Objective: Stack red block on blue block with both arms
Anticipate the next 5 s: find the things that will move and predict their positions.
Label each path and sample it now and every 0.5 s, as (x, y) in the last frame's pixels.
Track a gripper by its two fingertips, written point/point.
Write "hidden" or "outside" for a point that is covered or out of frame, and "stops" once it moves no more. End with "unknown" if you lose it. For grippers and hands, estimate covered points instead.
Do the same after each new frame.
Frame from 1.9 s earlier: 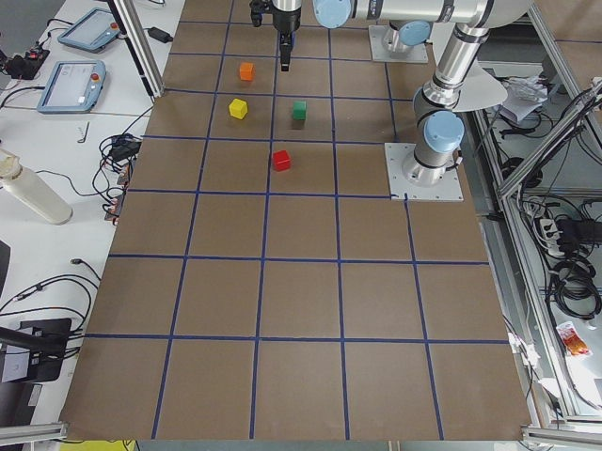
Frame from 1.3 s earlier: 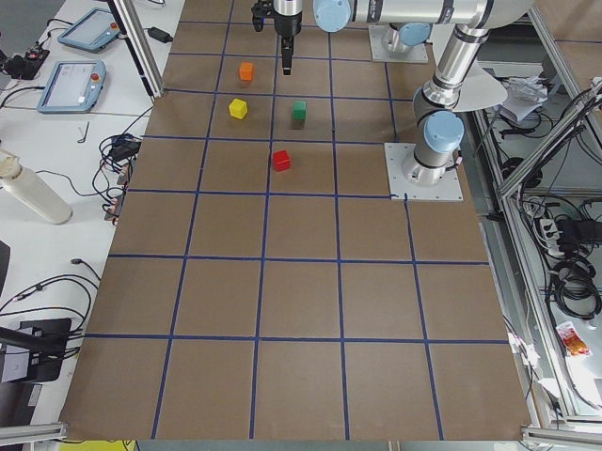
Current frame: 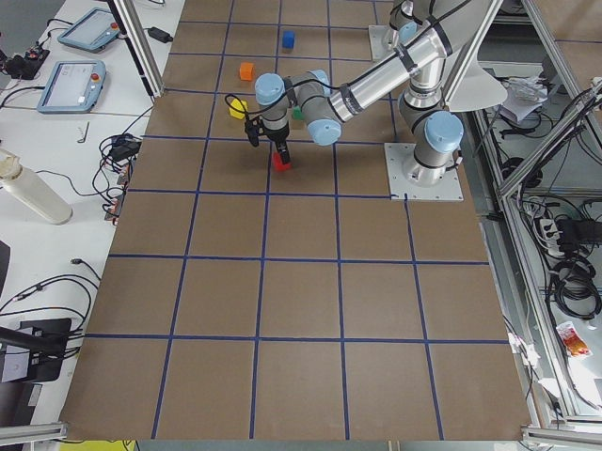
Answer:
red block: (281, 161) (281, 162) (275, 148) (269, 134) (271, 113) (280, 87) (286, 73) (287, 79) stops
robot's left gripper: (286, 163)/(279, 144) (283, 165)/(276, 145) (283, 169)/(278, 153) (273, 155)/(271, 144) (265, 103)/(264, 93) (281, 73)/(279, 63) (285, 79)/(284, 70) (288, 81)/(286, 70) (279, 83)/(277, 68) (265, 99)/(263, 82) (272, 88)/(270, 69)
robot's right gripper: outside outside outside outside outside outside outside outside outside (290, 22)/(294, 8) (290, 61)/(294, 48)

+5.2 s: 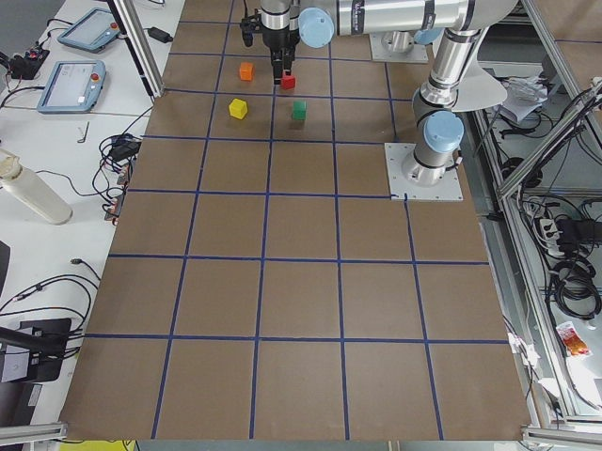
robot's right gripper: (288, 75)/(291, 62) (288, 83)/(287, 69) (289, 83)/(285, 69) (292, 85)/(287, 72) (289, 82)/(287, 74) (285, 54)/(285, 46) (283, 20)/(285, 13) (282, 19)/(284, 12) (285, 26)/(287, 19) stops

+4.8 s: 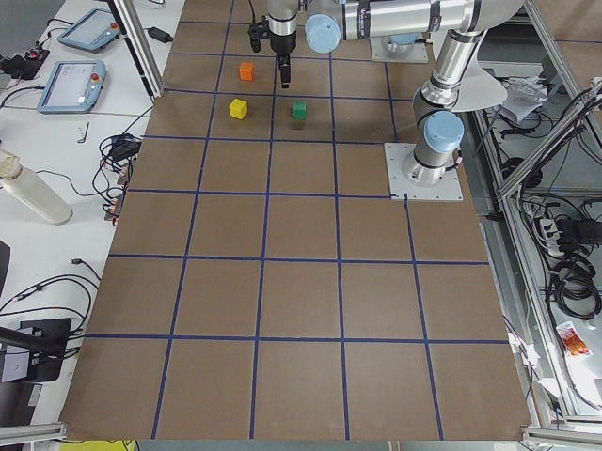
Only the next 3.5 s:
robot's left gripper: (285, 88)/(282, 69) (285, 88)/(282, 69) (285, 89)/(283, 69) (284, 87)/(282, 68) (285, 84)/(282, 64) (280, 84)/(278, 65) (271, 80)/(272, 61) (269, 78)/(271, 60)
robot's right gripper: (286, 29)/(288, 22) (286, 30)/(287, 23) (284, 29)/(286, 20) (275, 10)/outside outside outside stops

